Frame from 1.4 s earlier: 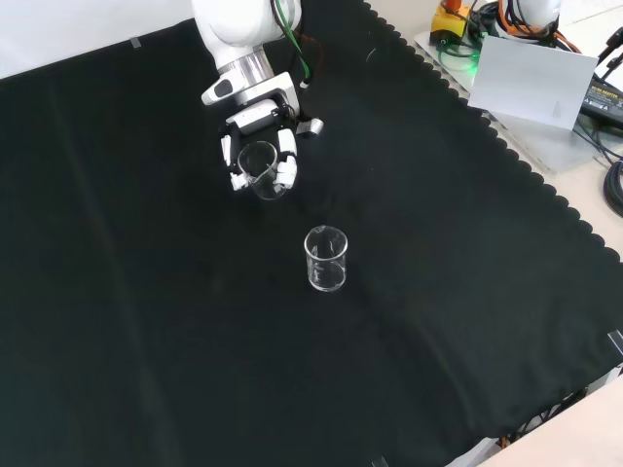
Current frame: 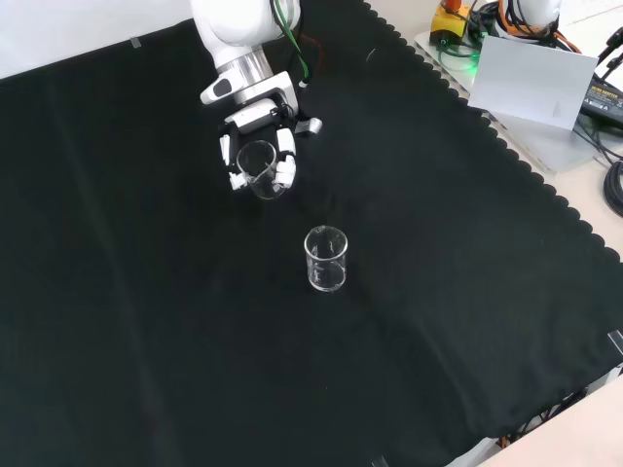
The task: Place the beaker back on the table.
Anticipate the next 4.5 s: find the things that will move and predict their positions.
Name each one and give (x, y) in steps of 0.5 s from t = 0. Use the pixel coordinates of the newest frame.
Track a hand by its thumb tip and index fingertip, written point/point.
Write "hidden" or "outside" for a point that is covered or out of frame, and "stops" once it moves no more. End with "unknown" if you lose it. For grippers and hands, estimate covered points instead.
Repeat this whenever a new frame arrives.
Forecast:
clear glass beaker: (261, 170) (262, 172) (263, 175) (262, 174) (262, 178) (255, 183) stops
white robot hand: (277, 185)/(243, 184) (277, 187)/(243, 185) (278, 190)/(244, 188) (277, 190)/(243, 186) (277, 194)/(243, 190) (271, 192)/(233, 191) (269, 183)/(223, 183) (271, 172)/(219, 170) (273, 160)/(214, 157) (275, 147)/(217, 142)

